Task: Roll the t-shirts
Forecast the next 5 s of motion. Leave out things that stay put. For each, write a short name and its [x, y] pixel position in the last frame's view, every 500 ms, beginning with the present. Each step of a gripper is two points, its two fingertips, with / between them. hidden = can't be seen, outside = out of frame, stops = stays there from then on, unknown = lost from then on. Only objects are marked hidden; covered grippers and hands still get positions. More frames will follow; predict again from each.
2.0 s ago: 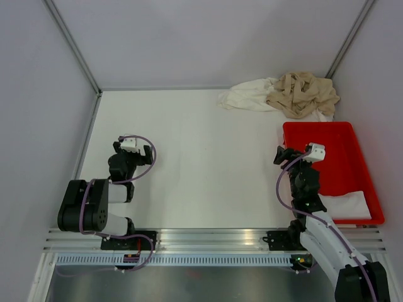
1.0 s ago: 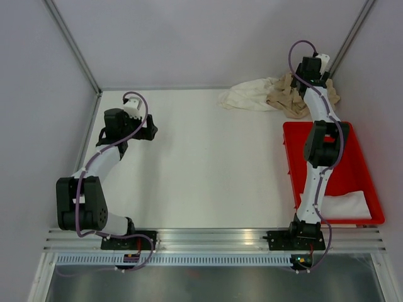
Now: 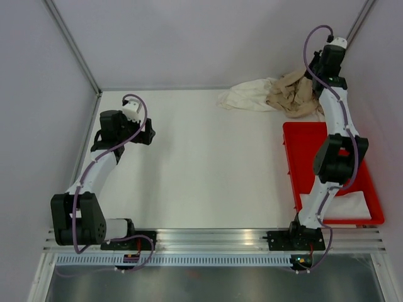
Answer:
tan t-shirt: [298, 94] [278, 103] [227, 146] [196, 174] [196, 174] [194, 173] [187, 167] [189, 155] [196, 149] [203, 141] [211, 139]
robot's left gripper: [137, 127]/[155, 132] [137, 130]/[155, 137] [130, 125]/[150, 132] [143, 140]/[160, 149] [155, 164]/[168, 177] [157, 166]/[157, 166] [145, 147]/[145, 147] [133, 123]/[133, 123] [116, 114]/[116, 114] [111, 117]/[111, 117] [112, 131]/[112, 131]
robot's right gripper: [311, 69]/[311, 69] outside [219, 64]/[219, 64] [218, 139]/[231, 138] [210, 202]/[222, 197] [213, 205]/[213, 205] [219, 179]/[219, 179] [227, 150]/[227, 150] [247, 126]/[247, 126] [266, 117]/[266, 117] [304, 102]/[304, 102]

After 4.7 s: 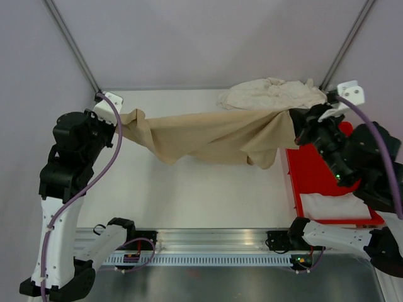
tan t-shirt: [211, 134] [211, 143] [210, 149] [207, 148] [204, 146] [204, 146] [210, 149] [210, 161] [205, 169] stops
robot's left gripper: [108, 120]/[108, 120] [122, 137]/[122, 137] [147, 159]/[147, 159] [149, 164]/[149, 164] [146, 164]/[146, 164] [144, 163]/[144, 163] [137, 156]/[137, 156] [140, 158]/[141, 158] [126, 163]/[137, 164] [116, 177]/[127, 182] [126, 179]/[129, 180]
robot's right gripper: [289, 107]/[289, 107] [285, 90]/[285, 90] [219, 80]/[231, 78] [236, 122]/[250, 119] [239, 174]/[253, 173] [240, 174]/[240, 174] [256, 138]/[256, 138] [243, 136]/[243, 136] [238, 145]/[238, 145] [239, 149]/[239, 149] [241, 150]/[241, 150]

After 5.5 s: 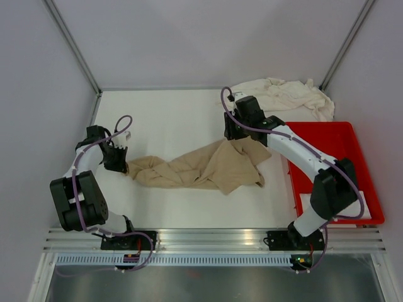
tan t-shirt: [208, 166] [208, 166] [208, 165] [208, 163] [207, 159] [218, 150] [208, 81] [203, 115] [204, 135] stops
robot's left gripper: [126, 171]/[126, 171] [127, 169]/[127, 169] [128, 169]/[128, 169] [127, 169]/[127, 169] [121, 171]/[121, 171] [125, 157]/[125, 157] [131, 87]/[131, 87] [130, 141]/[130, 141] [130, 165]/[130, 165] [120, 169]/[128, 169] [119, 173]/[129, 174]
robot's right gripper: [225, 134]/[232, 133] [239, 147]/[252, 145] [235, 154]/[243, 152] [239, 144]/[239, 144] [253, 144]/[253, 144] [251, 104]/[251, 104] [267, 22]/[267, 22] [253, 122]/[255, 123] [251, 155]/[260, 158] [248, 174]/[257, 176] [249, 173]/[249, 173]

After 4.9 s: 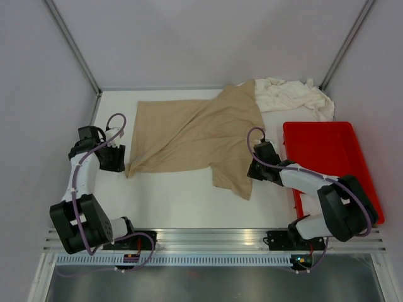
tan t-shirt: [203, 136] [206, 137] [207, 137] [226, 132] [216, 120] [219, 75] [210, 118] [204, 139] stops
robot's left gripper: [115, 167]/[124, 169] [128, 176]/[136, 178] [133, 174]/[133, 174] [119, 145]/[119, 145] [143, 109]/[143, 109] [98, 56]/[98, 56] [123, 156]/[123, 156] [114, 175]/[122, 175] [125, 148]/[131, 149] [134, 142]/[138, 143] [136, 140]/[136, 140]
robot's right gripper: [248, 174]/[248, 174] [253, 170]/[253, 170] [258, 165]/[258, 165] [296, 124]/[296, 124] [262, 55]/[262, 55] outside [255, 162]/[255, 162] [255, 171]/[255, 171] [257, 173]/[257, 173] stops

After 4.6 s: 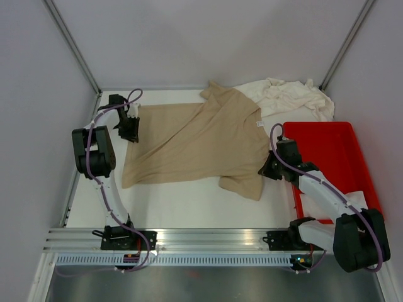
tan t-shirt: [205, 140] [205, 139] [205, 139] [206, 139] [207, 140] [208, 141] [208, 142] [209, 142] [207, 126] [206, 120] [207, 131]
robot's left gripper: [135, 141]/[138, 141] [136, 140]/[136, 140] [133, 134]/[133, 134] [128, 127]/[128, 127] [125, 132]/[131, 133] [135, 177]/[140, 184] [132, 174]/[134, 179] [126, 176]/[126, 176] [116, 170]/[116, 170] [114, 56]/[114, 56] [111, 85]/[111, 85]
robot's right gripper: [259, 172]/[259, 172] [259, 171]/[259, 171] [263, 172]/[263, 172] [266, 173]/[266, 173] [263, 174]/[263, 174] [262, 174]/[262, 174] [263, 175]/[263, 175] [266, 178]/[266, 178] [266, 173]/[266, 173] [286, 25]/[286, 25] [282, 86]/[282, 86]

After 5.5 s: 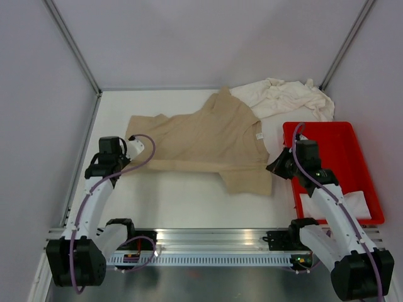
tan t-shirt: [207, 143] [206, 142] [204, 142] [203, 140] [203, 138] stops
robot's left gripper: [110, 162]/[110, 162] [113, 188]/[113, 188] [117, 171]/[117, 171] [120, 162]/[120, 162] [121, 159]/[121, 159] [122, 158]/[122, 158] [121, 153]/[124, 155] [111, 149]/[119, 154] [122, 177]/[130, 185] [124, 167]/[126, 169] [121, 170]/[121, 170]
robot's right gripper: [267, 167]/[267, 167] [265, 183]/[265, 183] [260, 162]/[260, 162] [256, 146]/[256, 146] [255, 140]/[255, 140] [255, 137]/[255, 137] [254, 138]/[254, 138] [259, 132]/[265, 134] [267, 160]/[271, 161] [262, 161]/[268, 163] [269, 165]/[269, 165]

